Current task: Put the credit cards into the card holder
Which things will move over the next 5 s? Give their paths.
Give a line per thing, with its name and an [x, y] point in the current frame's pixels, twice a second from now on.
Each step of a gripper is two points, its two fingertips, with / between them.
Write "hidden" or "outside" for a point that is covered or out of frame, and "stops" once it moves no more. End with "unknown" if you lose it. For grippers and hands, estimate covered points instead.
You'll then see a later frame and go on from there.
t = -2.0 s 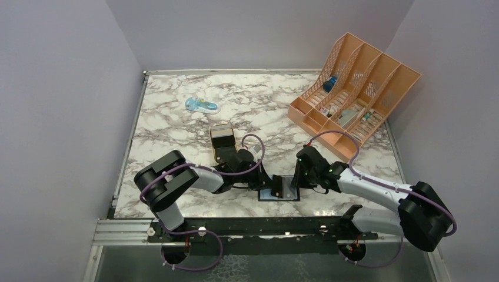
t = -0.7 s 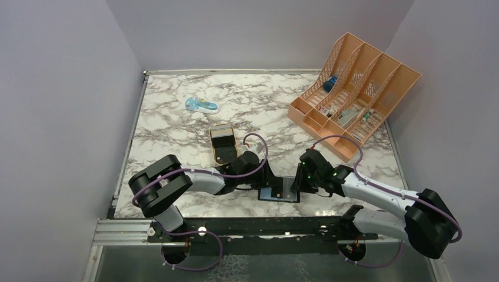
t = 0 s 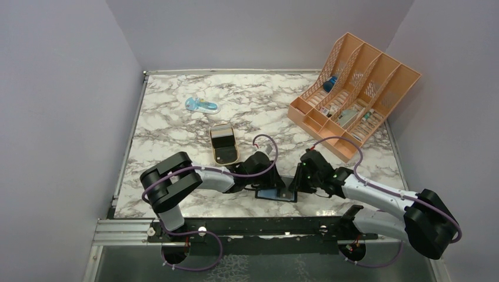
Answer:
black credit card: [223, 142] [223, 142] [223, 142] hidden hidden hidden hidden hidden hidden hidden [254, 151]
robot's left gripper: [280, 186]/[285, 185] [278, 180]/[285, 179] [270, 170]/[277, 171] [239, 140]/[248, 145] [223, 128]/[231, 140] [219, 128]/[225, 140] [217, 126]/[221, 134] [218, 127]/[220, 132] [223, 132]/[223, 132] [231, 133]/[231, 133] [255, 149]/[255, 149]
robot's right gripper: [289, 188]/[293, 189] [287, 180]/[294, 182] [286, 177]/[297, 178] [284, 177]/[296, 177] [283, 176]/[295, 176] [283, 176]/[295, 176] [282, 175]/[295, 175] [283, 175]/[295, 175] [282, 175]/[294, 175] [281, 171]/[292, 171] [280, 162]/[284, 161]

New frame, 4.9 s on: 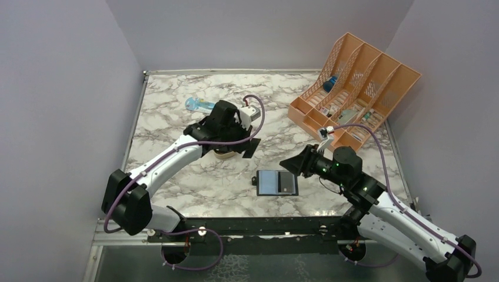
black credit card: [251, 148] [268, 160] [269, 165] [275, 171] [278, 174] [280, 175] [283, 176] [283, 176] [280, 178] [280, 180] [283, 182]
robot's left gripper: [251, 146]/[251, 146] [266, 158]/[266, 158] [267, 162]/[267, 162] [257, 160]/[263, 163] [254, 168]/[260, 170] [259, 179]/[265, 181] [256, 178]/[262, 180] [255, 180]/[259, 181] stops
robot's right gripper: [281, 162]/[285, 162] [275, 163]/[281, 162] [274, 164]/[275, 164] [278, 170]/[278, 169] [281, 173]/[282, 173] [283, 172]/[284, 172] [286, 176]/[286, 176] [286, 174]/[287, 174] [282, 176]/[282, 176] [284, 179]/[284, 179] [282, 181]/[283, 181]

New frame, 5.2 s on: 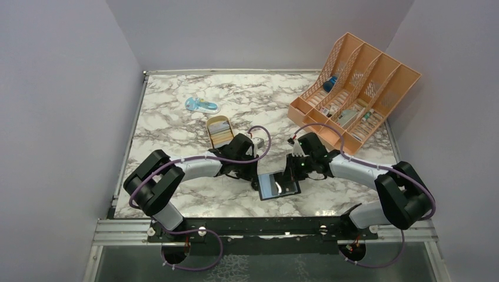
black credit card: [284, 183] [284, 183] [283, 184] [279, 185] [275, 187] [272, 188] stops
robot's left gripper: [257, 179]/[257, 179] [257, 178]/[258, 178] [254, 177]/[258, 178] [254, 181]/[257, 182] [255, 180]/[259, 181] [256, 180]/[260, 180] [255, 166]/[259, 167] [229, 131]/[240, 139] [217, 129]/[227, 142] [218, 131]/[227, 145] [216, 127]/[221, 136]
robot's right gripper: [281, 182]/[282, 182] [279, 181]/[285, 180] [277, 182]/[284, 182] [272, 184]/[279, 183] [271, 187]/[277, 188] [270, 188]/[276, 188] [272, 184]/[278, 183] [275, 178]/[282, 177] stops

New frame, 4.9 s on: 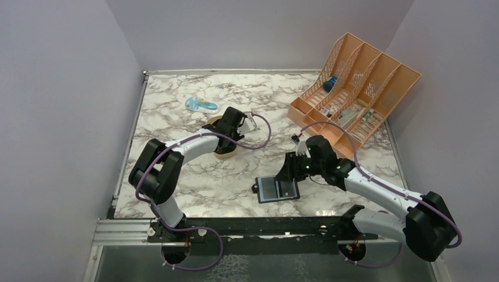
silver credit card: hidden hidden hidden hidden hidden hidden [229, 122] [241, 142] [245, 155] [244, 161] [244, 161]
robot's left gripper: [217, 129]/[222, 138] [216, 125]/[219, 132] [214, 123]/[218, 130] [215, 124]/[217, 128] [215, 125]/[216, 126] [220, 123]/[220, 123] [227, 122]/[227, 122] [243, 146]/[243, 146] [242, 158]/[242, 158] [242, 162]/[242, 162] [242, 163]/[242, 163]
robot's right gripper: [275, 178]/[282, 177] [276, 179]/[282, 177] [276, 179]/[283, 178] [276, 179]/[283, 178] [276, 179]/[283, 178] [277, 180]/[282, 179] [277, 184]/[284, 183] [270, 189]/[280, 187] [261, 194]/[275, 190] stops

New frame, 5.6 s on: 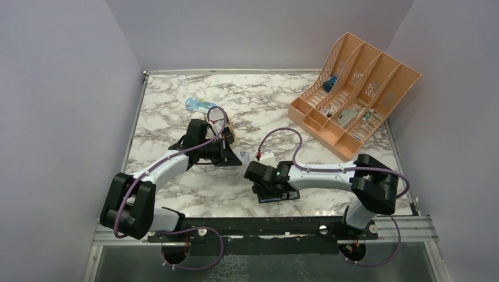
silver credit card: [244, 162] [244, 162] [248, 166] [253, 174] [255, 181] [256, 182] [257, 184] [256, 185] [258, 186] [264, 186] [271, 186]
robot's left gripper: [242, 163]/[242, 163] [241, 163]/[241, 163] [246, 167]/[246, 167] [253, 178]/[253, 178] [253, 181]/[253, 181] [254, 182]/[254, 182] [255, 183]/[255, 183] [255, 186]/[255, 186] [255, 186]/[255, 186] [261, 185]/[261, 185] [271, 186]/[271, 186]
robot's right gripper: [262, 195]/[277, 190] [263, 194]/[275, 190] [264, 193]/[275, 190] [265, 187]/[275, 185] [264, 190]/[279, 187] [265, 187]/[279, 184] [283, 174]/[296, 174] [290, 181]/[301, 180] [289, 182]/[300, 182] [286, 184]/[297, 184] [284, 175]/[296, 175]

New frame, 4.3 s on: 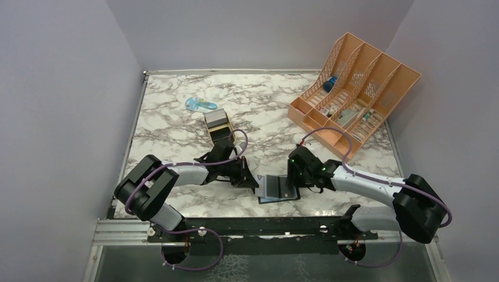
silver credit card: [260, 185] [270, 186] [273, 187] [272, 188] [271, 189] [271, 189] [271, 189] [273, 189] stops
robot's left gripper: [259, 186]/[259, 186] [268, 186]/[268, 186] [273, 187]/[273, 187] [271, 187]/[271, 187] [270, 189]/[270, 189] [270, 189]/[270, 189] [269, 190]/[269, 190] [271, 189]/[271, 189] [271, 187]/[271, 187] stops

